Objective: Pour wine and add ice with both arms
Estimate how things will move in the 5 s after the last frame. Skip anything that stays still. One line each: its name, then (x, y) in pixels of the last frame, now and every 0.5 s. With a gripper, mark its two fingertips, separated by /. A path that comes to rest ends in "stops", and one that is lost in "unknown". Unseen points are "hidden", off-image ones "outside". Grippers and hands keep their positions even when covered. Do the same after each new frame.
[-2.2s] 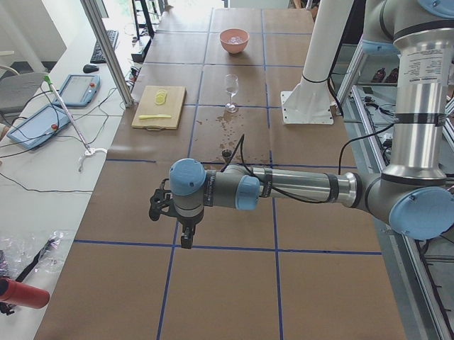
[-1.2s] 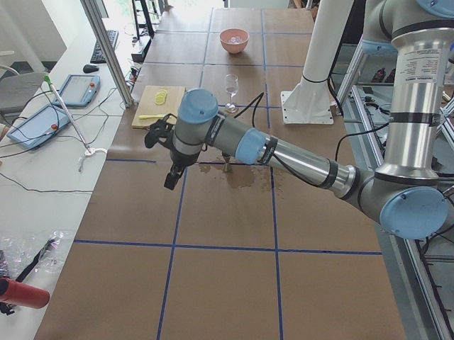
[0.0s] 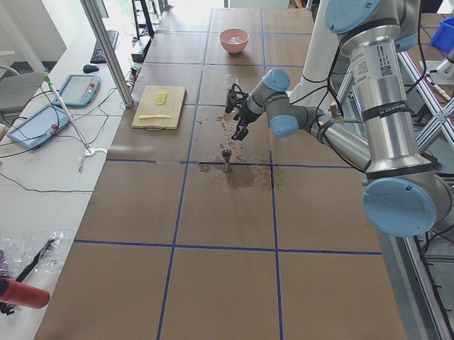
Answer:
steel jigger: (226, 160) (226, 160) (226, 160) (226, 160) (226, 160) (226, 160) (226, 160) (226, 159) (223, 154) (220, 150) (217, 143)
robot's left gripper: (234, 140)/(236, 123) (248, 150)/(248, 134) (249, 159)/(248, 144) (240, 166)/(240, 152) (236, 166)/(236, 152) (233, 164)/(232, 151) (227, 166)/(226, 153) (224, 168)/(223, 156) (222, 165)/(221, 159) (219, 160)/(219, 157) (213, 148)/(213, 145)
robot's right gripper: (220, 0)/outside outside outside (216, 3)/outside (217, 7)/(220, 3) (218, 9)/(222, 6) (220, 12)/(223, 8) stops

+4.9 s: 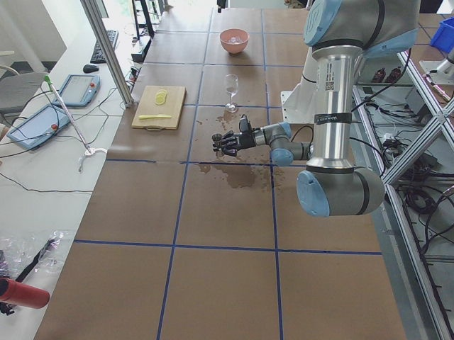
steel jigger: (217, 145) (216, 127) (215, 108) (214, 90) (217, 83) (220, 78) (224, 77) stops
robot's left gripper: (214, 151)/(213, 148) (210, 129)/(210, 126) (206, 109)/(206, 106) (208, 94)/(209, 91) (214, 84)/(215, 82) (214, 82)/(216, 80) (216, 80)/(218, 79) (222, 78)/(224, 78) stops
robot's right gripper: (220, 15)/(224, 11) (221, 16)/(224, 12) (222, 19)/(225, 14) (227, 23)/(230, 18) (229, 26)/(231, 21) (229, 28)/(231, 22) stops

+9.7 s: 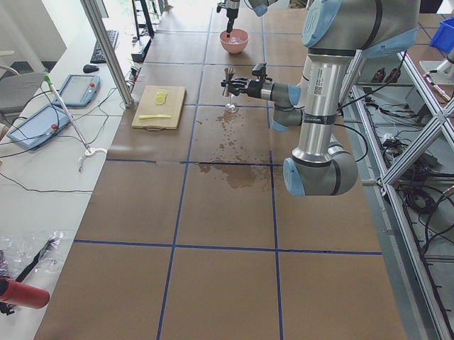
steel jigger: (228, 82) (228, 85) (229, 87) (229, 89) (229, 92) (229, 106) (229, 123) (228, 134) (227, 144) (227, 154) (226, 158)
robot's left gripper: (221, 84)/(223, 82) (222, 87)/(224, 85) (222, 89)/(224, 87) (222, 90)/(224, 88) (223, 93)/(224, 91) (225, 112)/(227, 110) (225, 132)/(226, 129) (222, 148)/(223, 144) (221, 157)/(221, 153) (221, 160)/(222, 156) (221, 162)/(222, 158)
robot's right gripper: (229, 39)/(231, 33) (231, 42)/(233, 36) (233, 44)/(236, 38) (234, 43)/(235, 41) (235, 40)/(236, 38) (235, 37)/(236, 35) (235, 35)/(235, 34) (234, 35)/(235, 33) (234, 33)/(234, 32) stops

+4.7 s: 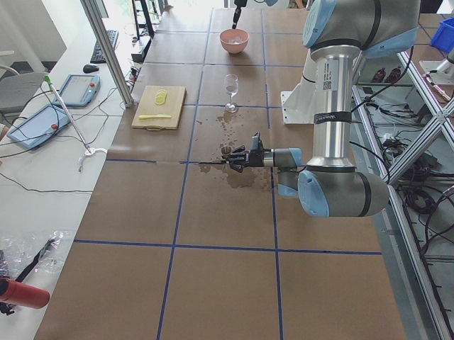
robot's left gripper: (221, 161)/(222, 157) (222, 162)/(222, 158) (222, 162)/(223, 159) (222, 163)/(223, 158) (223, 165)/(225, 157) (225, 169)/(230, 155) (230, 171)/(235, 157) (237, 170)/(244, 156) (248, 173)/(256, 158) (258, 177)/(265, 162) (263, 171)/(269, 155)
robot's right gripper: (234, 31)/(235, 30) (234, 31)/(235, 30) (234, 31)/(235, 30) (234, 31)/(235, 30) (234, 31)/(235, 30) (234, 31)/(234, 30) (233, 30)/(234, 29) (232, 29)/(233, 29) (229, 31)/(229, 31) (228, 43)/(229, 43) (234, 64)/(235, 63)

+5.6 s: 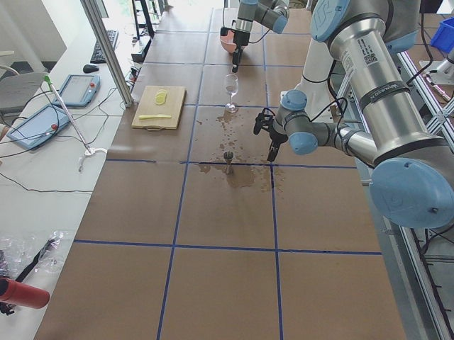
robot's left gripper: (269, 160)/(274, 144) (271, 155)/(276, 138) (271, 142)/(276, 125) (246, 140)/(255, 123) (201, 161)/(212, 144) (158, 191)/(172, 173) (156, 211)/(169, 191) (158, 231)/(171, 209) (179, 250)/(187, 224) (195, 255)/(199, 228) (199, 249)/(203, 224)
robot's right gripper: (234, 75)/(235, 74) (234, 75)/(235, 74) (232, 71)/(236, 69) (227, 58)/(231, 55) (220, 52)/(224, 48) (209, 41)/(211, 35) (203, 27)/(203, 19) (208, 15)/(206, 9) (216, 12)/(215, 7) (218, 10)/(217, 5) (218, 8)/(217, 3)

